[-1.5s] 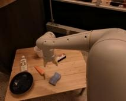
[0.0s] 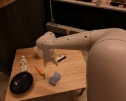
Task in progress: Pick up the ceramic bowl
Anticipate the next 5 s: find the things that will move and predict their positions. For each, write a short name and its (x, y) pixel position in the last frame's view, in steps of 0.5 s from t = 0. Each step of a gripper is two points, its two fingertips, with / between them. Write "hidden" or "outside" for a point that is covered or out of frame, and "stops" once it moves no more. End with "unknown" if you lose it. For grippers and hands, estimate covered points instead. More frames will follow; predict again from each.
robot's right gripper: (44, 66)/(57, 64) (44, 66)/(57, 64) (45, 65)/(57, 65) (43, 64)/(52, 66) (35, 68)/(45, 67) (29, 72)/(39, 70) (25, 76)/(35, 73) (24, 78)/(34, 74) (22, 79)/(33, 75) (23, 81)/(33, 76) (24, 80)/(32, 77)

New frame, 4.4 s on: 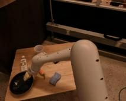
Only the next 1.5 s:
robot's right gripper: (23, 80)/(33, 76) (24, 80)/(33, 77) (25, 80)/(32, 77) (27, 79)/(31, 78)

